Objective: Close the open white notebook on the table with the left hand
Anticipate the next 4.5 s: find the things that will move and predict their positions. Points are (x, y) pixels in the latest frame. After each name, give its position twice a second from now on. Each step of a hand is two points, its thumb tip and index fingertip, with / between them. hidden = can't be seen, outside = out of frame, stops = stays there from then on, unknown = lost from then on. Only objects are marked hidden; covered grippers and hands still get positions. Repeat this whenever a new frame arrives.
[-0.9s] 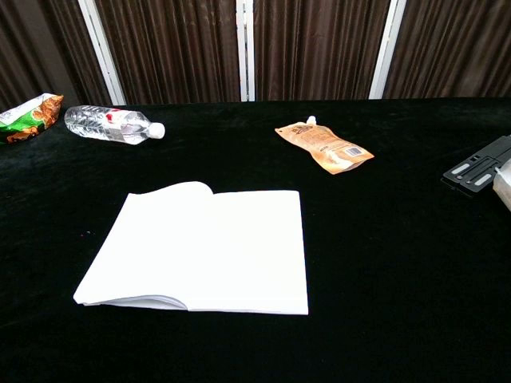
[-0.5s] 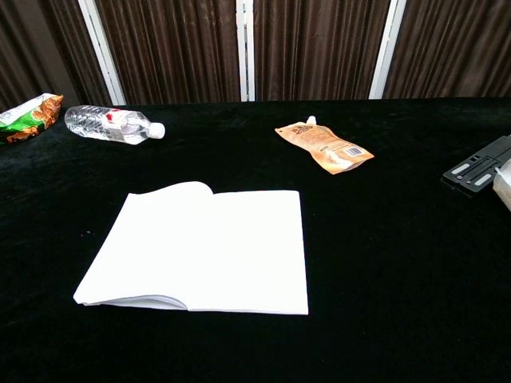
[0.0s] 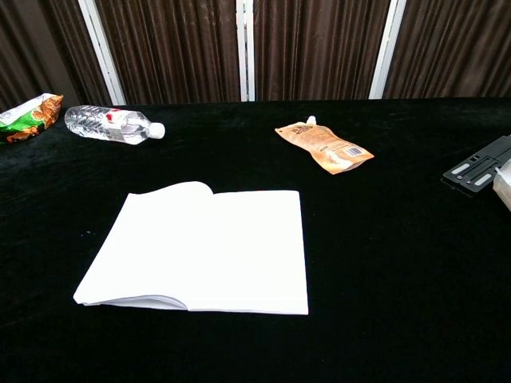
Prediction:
white notebook: (201, 250) (201, 250) (201, 250) (201, 250) (199, 247) (204, 241) (230, 239) (246, 243) (247, 251) (247, 251)
left robot hand: outside (0, 286)/(50, 171) (68, 307)/(117, 207) (96, 311)/(141, 214) (103, 299)/(148, 211) (115, 268)/(158, 188) (150, 229)/(191, 149) (156, 206)/(194, 125) (133, 206)/(169, 123) outside

